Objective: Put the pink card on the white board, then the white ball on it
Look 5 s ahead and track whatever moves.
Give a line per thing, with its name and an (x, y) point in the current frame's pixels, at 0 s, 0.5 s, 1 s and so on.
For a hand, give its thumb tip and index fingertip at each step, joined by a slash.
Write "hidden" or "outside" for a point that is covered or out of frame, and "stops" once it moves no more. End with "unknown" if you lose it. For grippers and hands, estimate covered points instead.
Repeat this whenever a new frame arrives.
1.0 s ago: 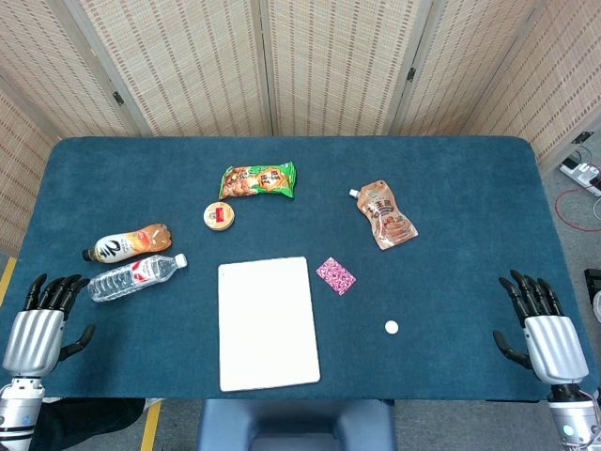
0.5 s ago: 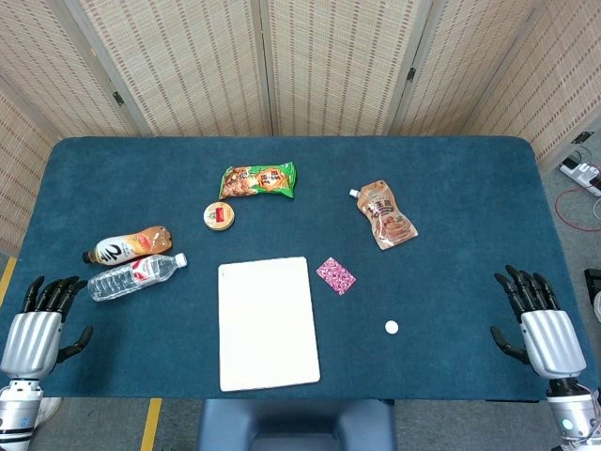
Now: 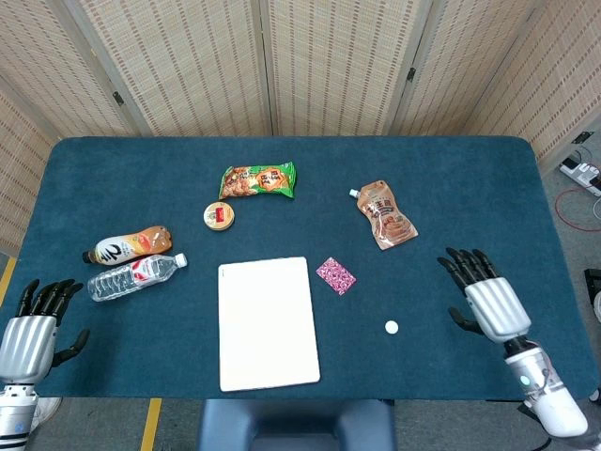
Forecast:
pink patterned card: (336, 275) (336, 275) (336, 275) (336, 275) (335, 275) (334, 273) (333, 274) (298, 289) (279, 297) (271, 300) (271, 300)
left robot hand: (87, 330)/(83, 285) (77, 333)/(70, 288) (73, 334)/(67, 288) (71, 335)/(64, 290) (69, 336)/(62, 290) (68, 337)/(60, 291) (67, 337)/(60, 291) (66, 337)/(58, 292) (65, 338)/(58, 292) (72, 335)/(65, 289) (79, 333)/(74, 288)
right robot hand: (450, 308)/(439, 259) (377, 288)/(349, 250) (352, 285)/(331, 258) (335, 279)/(320, 262) (329, 276)/(318, 262) (328, 274)/(317, 260) (324, 272)/(317, 259) (285, 278)/(277, 262) (285, 288)/(270, 273) (331, 292)/(315, 280) (394, 331)/(374, 309)

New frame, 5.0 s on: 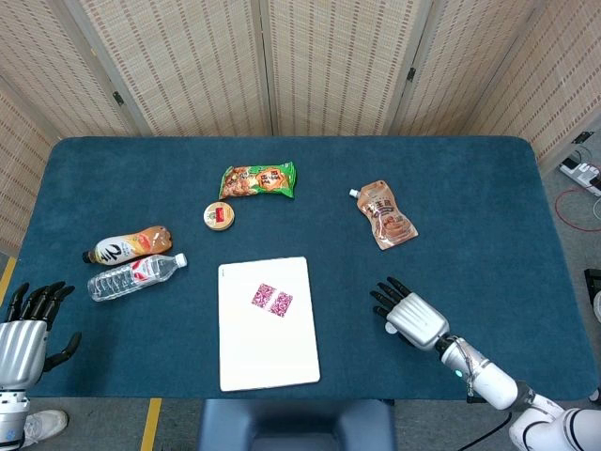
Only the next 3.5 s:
small white ball: (392, 327) (392, 327) (392, 327) (392, 327) (365, 315) (294, 294) (278, 298) (276, 299)
left robot hand: (79, 333)/(74, 288) (75, 335)/(69, 290) (74, 336)/(67, 290) (73, 336)/(66, 291) (72, 336)/(65, 291) (68, 337)/(60, 291) stops
right robot hand: (394, 331)/(374, 309) (390, 331)/(378, 316) (389, 330)/(378, 314) (388, 329)/(377, 313) (362, 317)/(352, 300) (290, 296)/(285, 288) (272, 298)/(260, 284) (268, 294)/(253, 276)

